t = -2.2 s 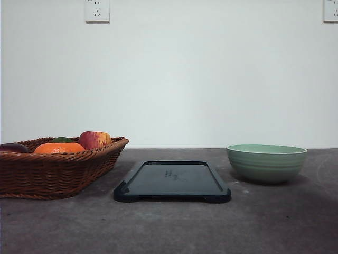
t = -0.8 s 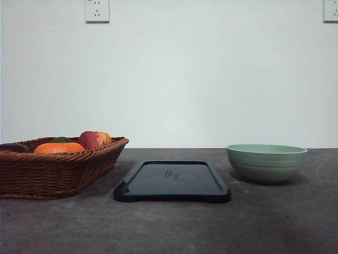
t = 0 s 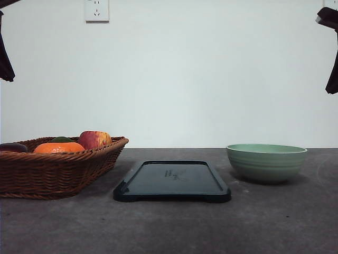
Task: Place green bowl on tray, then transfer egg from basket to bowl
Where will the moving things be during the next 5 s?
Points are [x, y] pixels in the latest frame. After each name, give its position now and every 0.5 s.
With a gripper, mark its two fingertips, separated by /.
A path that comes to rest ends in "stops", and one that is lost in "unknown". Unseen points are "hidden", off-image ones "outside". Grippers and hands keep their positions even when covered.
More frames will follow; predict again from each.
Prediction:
green ribbed bowl: [267, 163] [267, 163] [267, 163] [267, 163] [263, 148] [240, 115] [183, 109] [172, 136] [173, 160] stops
robot's left gripper: [15, 78]/[15, 78] [9, 80]/[31, 72] stops
robot's right gripper: [326, 92]/[327, 92] [319, 89]/[333, 93] [297, 100]/[312, 104] [290, 144]/[306, 147] [297, 159]/[297, 159] [272, 105]/[272, 105] [208, 107]/[208, 107] [191, 143]/[191, 143] [193, 149]/[202, 150] [189, 89]/[198, 91] [204, 86]/[214, 89]

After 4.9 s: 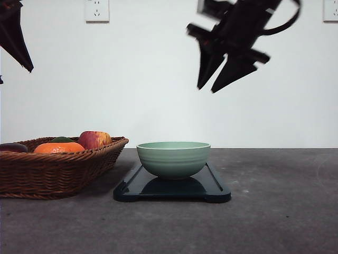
brown egg: hidden hidden hidden hidden hidden hidden hidden hidden [68, 80] [122, 61] [161, 85]
robot's left gripper: [10, 80]/[32, 71] [12, 81]/[34, 72] [34, 86]/[55, 78] [56, 117]/[80, 113] [58, 155]/[81, 153] [60, 160]/[80, 159] [59, 167]/[79, 166] [63, 166]/[74, 165] [67, 89]/[78, 87] [133, 49]/[142, 44] [167, 91]/[176, 88]
robot's right gripper: [198, 89]/[207, 92] [247, 101]/[258, 104] [283, 98]/[295, 100] stops

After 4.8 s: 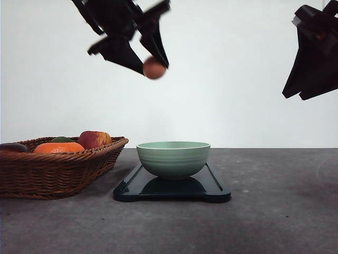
brown egg: [154, 68] [171, 110] [172, 142] hidden hidden hidden hidden hidden hidden hidden hidden
robot's left gripper: [158, 72]/[167, 68] [174, 114]/[184, 112] [176, 147]/[186, 146] [175, 163]/[185, 162] [175, 157]/[191, 156] [172, 146]/[189, 144] [152, 93]/[169, 88] [87, 57]/[104, 51] [16, 100]/[36, 93] [21, 103]/[21, 103] [20, 103]/[20, 103]
robot's right gripper: [282, 96]/[294, 99] [282, 96]/[294, 99] [282, 96]/[294, 99] [283, 97]/[295, 99] [283, 98]/[295, 100] [283, 98]/[295, 100] [284, 99]/[296, 101] [283, 96]/[294, 99] [281, 94]/[292, 96] [287, 97]/[288, 98] [285, 97]/[286, 97]

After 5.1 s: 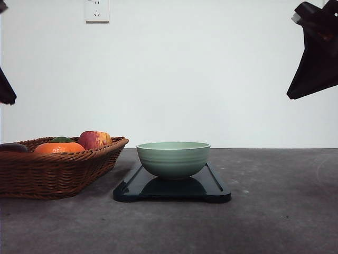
robot's left gripper: [20, 102]/[20, 102] outside outside stops
robot's right gripper: [285, 97]/[286, 97] [285, 97]/[286, 97] [285, 97]/[286, 97] [285, 97]/[286, 97] [298, 88]/[299, 88] outside outside stops

